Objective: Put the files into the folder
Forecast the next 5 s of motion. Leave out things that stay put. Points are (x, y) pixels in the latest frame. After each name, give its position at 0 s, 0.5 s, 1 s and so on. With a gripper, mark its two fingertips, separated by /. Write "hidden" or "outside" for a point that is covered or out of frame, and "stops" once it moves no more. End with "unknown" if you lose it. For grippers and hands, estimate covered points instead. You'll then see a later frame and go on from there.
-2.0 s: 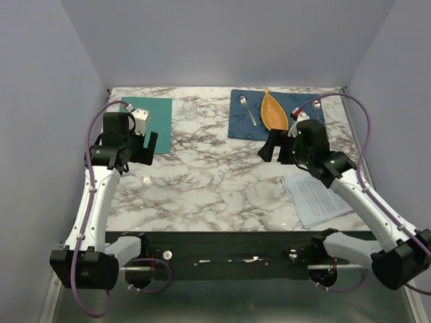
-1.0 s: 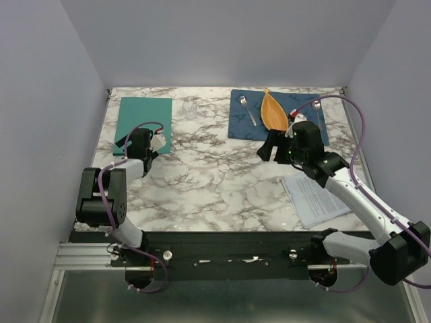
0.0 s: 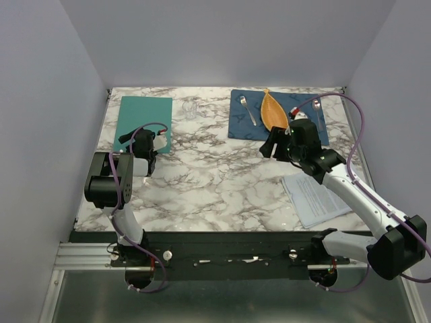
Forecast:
teal folder: (144, 124) (144, 121) (142, 118) (143, 117) (143, 117) (143, 117) (143, 117) (143, 117) (143, 116) (143, 113) (144, 110)
robot's left gripper: (120, 138)/(131, 153) (120, 136)/(130, 149) (121, 133)/(123, 135) (118, 135)/(126, 142) (117, 136)/(125, 150) (117, 128)/(125, 141) (117, 128)/(124, 138) (116, 136)/(125, 148) (116, 131)/(125, 143) (116, 128)/(126, 139) (114, 125)/(126, 134)
robot's right gripper: (261, 149)/(276, 151) (264, 151)/(275, 153) (268, 152)/(272, 153) (267, 151)/(272, 153) (266, 156)/(272, 157) (265, 157)/(271, 158) (266, 156)/(270, 157) (265, 149)/(272, 150) stops

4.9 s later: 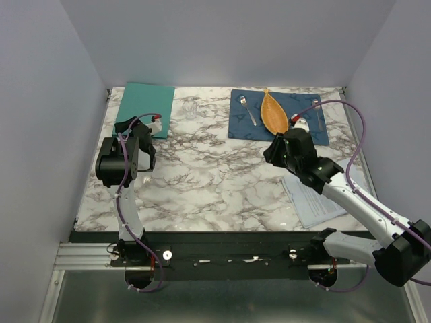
teal folder: (144, 110) (143, 110) (143, 109) (144, 123) (145, 139) (146, 145) (146, 149) (146, 150) (147, 151) (159, 154) (189, 165)
robot's left gripper: (115, 126)/(126, 136) (116, 127)/(121, 131) (118, 126)/(118, 126) (116, 132)/(116, 132) (117, 162)/(117, 162) (120, 175)/(120, 175) (120, 176)/(120, 176) (118, 175)/(118, 175) (120, 177)/(120, 177) (119, 182)/(119, 182) (102, 184)/(120, 188)
robot's right gripper: (265, 152)/(271, 154) (264, 153)/(269, 154) (263, 154)/(265, 154) (238, 162)/(240, 162) (186, 159)/(195, 162) (166, 165)/(175, 170) (175, 175)/(184, 180) (173, 172)/(182, 176) (168, 168)/(169, 169) (183, 169)/(183, 169) (221, 190)/(221, 190)

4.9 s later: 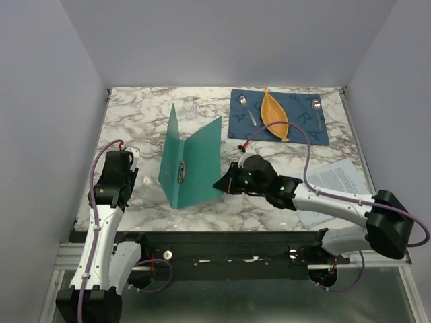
teal folder: (188, 163) (194, 172) (194, 177) (201, 194) (207, 191) (209, 190) (209, 190) (209, 190) (209, 188) (211, 185) (211, 185)
robot's left gripper: (105, 184)/(121, 188) (92, 178)/(115, 182) (88, 156)/(117, 159) (103, 154)/(130, 160) (105, 155)/(131, 163) (105, 160)/(131, 168) (114, 168)/(137, 176) (114, 168)/(137, 177) (113, 169)/(135, 178) (111, 170)/(134, 179) (107, 168)/(130, 177)
robot's right gripper: (214, 185)/(214, 185) (234, 186)/(234, 186) (247, 200)/(247, 200) (261, 216)/(261, 216) (262, 213)/(279, 221) (251, 198)/(263, 199) (213, 196)/(227, 195) (209, 198)/(221, 196) (213, 196)/(221, 194) (213, 191)/(226, 188) (238, 170)/(258, 171)

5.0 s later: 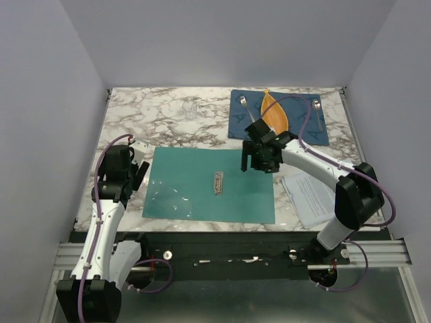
printed paper sheet: (328, 190) (328, 190) (328, 190) (328, 190) (330, 191) (328, 191) (278, 188) (256, 185) (248, 184) stops
printed paper sheet: (327, 192) (327, 192) (327, 192) (327, 192) (329, 192) (327, 192) (278, 189) (256, 187) (249, 185) stops
robot's right gripper: (244, 170)/(264, 172) (274, 172)/(293, 174) (280, 181)/(295, 183) (283, 180)/(294, 181) (286, 181)/(287, 181) (285, 181)/(285, 181) (242, 185)/(242, 185) (208, 204)/(225, 193) (264, 168)/(278, 171) (276, 170)/(287, 174) (274, 167)/(282, 171)

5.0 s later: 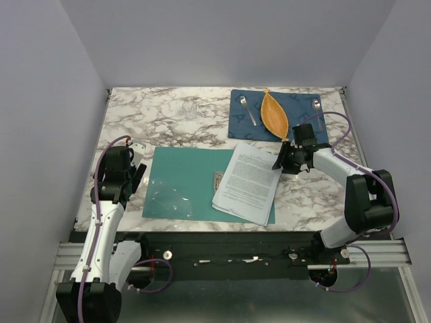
printed paper sheet: (248, 184) (246, 183) (245, 183) (244, 183) (243, 182) (232, 167) (215, 152) (208, 162) (202, 170) (198, 162) (198, 162)
robot's right gripper: (274, 167)/(282, 171) (272, 167)/(279, 170) (269, 168)/(277, 172) (268, 171)/(275, 175) (266, 172)/(269, 174) (255, 155)/(255, 155) (219, 139)/(219, 139) (207, 151)/(207, 151) (202, 152)/(202, 152) (197, 142)/(197, 142) (196, 145)/(196, 145)

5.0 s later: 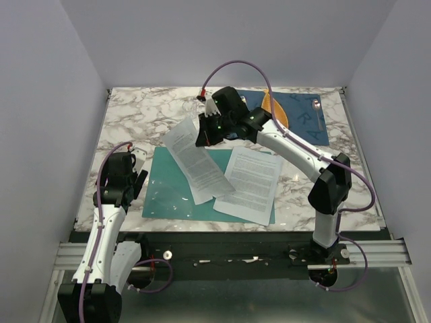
printed paper sheet: (198, 161) (193, 168) (185, 164) (189, 171) (191, 172) (193, 172) (192, 173) (188, 173) (183, 173) (180, 175) (179, 180)
robot's right gripper: (196, 145)/(196, 145) (192, 149)/(192, 149) (186, 147)/(186, 147) (186, 155)/(186, 155) (192, 158)/(197, 158) (200, 164)/(205, 164) (208, 174)/(215, 173) (211, 175)/(211, 175) (204, 172)/(204, 172) (199, 177)/(199, 177) (200, 184)/(200, 184)

